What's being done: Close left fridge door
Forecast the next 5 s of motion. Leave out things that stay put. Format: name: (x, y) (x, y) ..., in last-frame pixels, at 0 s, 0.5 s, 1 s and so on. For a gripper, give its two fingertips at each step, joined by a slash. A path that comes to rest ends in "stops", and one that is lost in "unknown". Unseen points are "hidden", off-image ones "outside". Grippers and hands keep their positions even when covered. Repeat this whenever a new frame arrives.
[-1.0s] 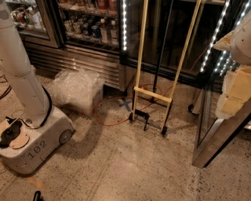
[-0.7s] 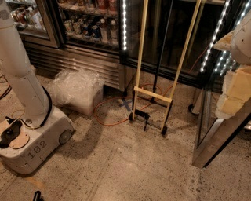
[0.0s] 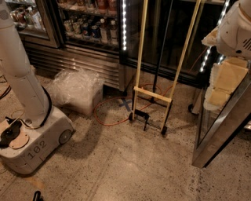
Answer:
steel-framed glass fridge door: (227, 90) (227, 90) (227, 90) (227, 90) (227, 90) (227, 90) (227, 90) (230, 93) (232, 95) (235, 104) (238, 112)
robot gripper with yellow fingers: (202, 42)/(209, 109) (180, 45)/(189, 109) (178, 50)/(188, 110) (182, 71)/(192, 124) (182, 65)/(190, 115) (180, 58)/(187, 106) (179, 51)/(184, 97) (178, 54)/(188, 95) (174, 55)/(187, 95) (173, 55)/(186, 94) (173, 55)/(184, 94)

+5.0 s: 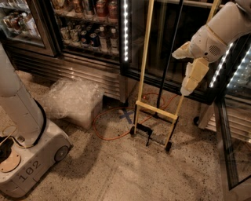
steel-framed glass fridge door: (238, 112) (222, 89) (211, 79) (211, 79) (210, 79) (208, 77) (203, 71) (198, 66) (196, 66) (195, 71) (194, 71)
robot gripper with yellow fingers: (173, 55)/(184, 94) (173, 55)/(184, 94) (174, 55)/(186, 94) (172, 62)/(181, 89) (171, 69)/(176, 83) (170, 74)/(173, 79) stops

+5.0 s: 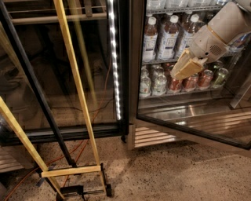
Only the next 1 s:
steel-framed glass fridge door: (194, 71) (192, 71) (190, 68)

